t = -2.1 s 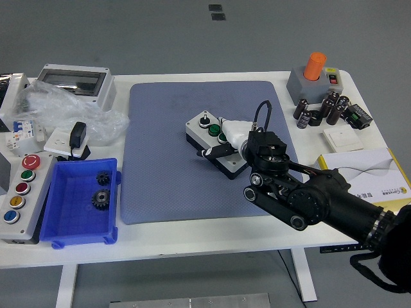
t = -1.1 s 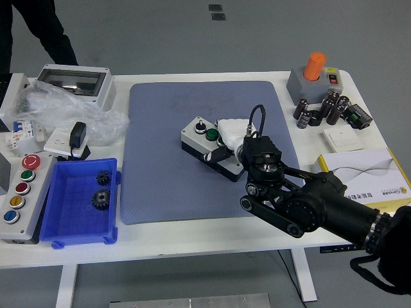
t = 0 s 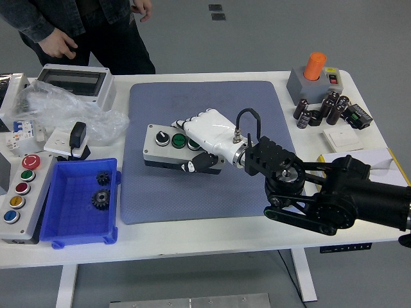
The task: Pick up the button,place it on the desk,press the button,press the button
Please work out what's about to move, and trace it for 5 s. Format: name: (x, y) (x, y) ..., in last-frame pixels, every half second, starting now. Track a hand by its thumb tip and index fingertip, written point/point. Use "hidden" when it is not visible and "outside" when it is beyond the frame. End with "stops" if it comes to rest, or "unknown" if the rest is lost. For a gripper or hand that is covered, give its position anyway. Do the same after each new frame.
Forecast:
grey button box with four controls: (184, 149) (188, 154) (195, 154) (199, 156) (199, 157) (199, 157) (204, 153) (205, 156) stops
white five-fingered robot hand: (182, 167)/(172, 125) (188, 172)/(171, 133) (194, 171)/(178, 133) (197, 172)/(182, 134) (198, 173)/(184, 136) (199, 172)/(184, 136) (204, 168)/(190, 133) (198, 170)/(194, 134) (195, 163)/(203, 129) (197, 165)/(206, 131) (200, 157)/(209, 121)
human hand on the left: (77, 47)/(74, 57) (48, 57)/(51, 61) (71, 55)/(74, 60) (71, 60)/(75, 62) (75, 60)/(76, 64) (75, 60)/(76, 64) (75, 60)/(76, 64) (75, 60)/(76, 64) (76, 60)/(76, 63) (75, 59)/(74, 63) (73, 43)/(72, 49)
human hand on the right: (134, 10)/(141, 21) (194, 55)/(198, 63) (191, 64)/(192, 70) (180, 65)/(180, 69) (179, 63)/(178, 68) (178, 63)/(178, 67) stops

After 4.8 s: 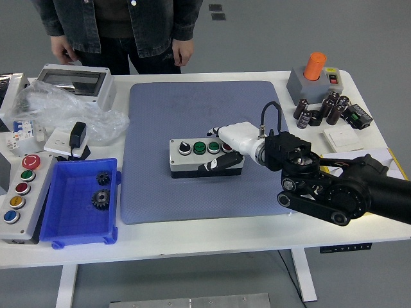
white five-fingered robot hand: (198, 168)/(207, 134) (202, 140)/(212, 102) (234, 164)/(240, 118) (242, 164)/(230, 136) (245, 167)/(230, 144) (242, 153)/(226, 129) (236, 128)/(223, 99) (234, 107)/(245, 74) (279, 96)/(262, 88) (314, 95)/(280, 98) (327, 97)/(291, 103)
human hand on the left: (75, 58)/(73, 63) (69, 21)/(72, 29) (53, 29)/(49, 36) outside outside outside outside outside outside outside outside

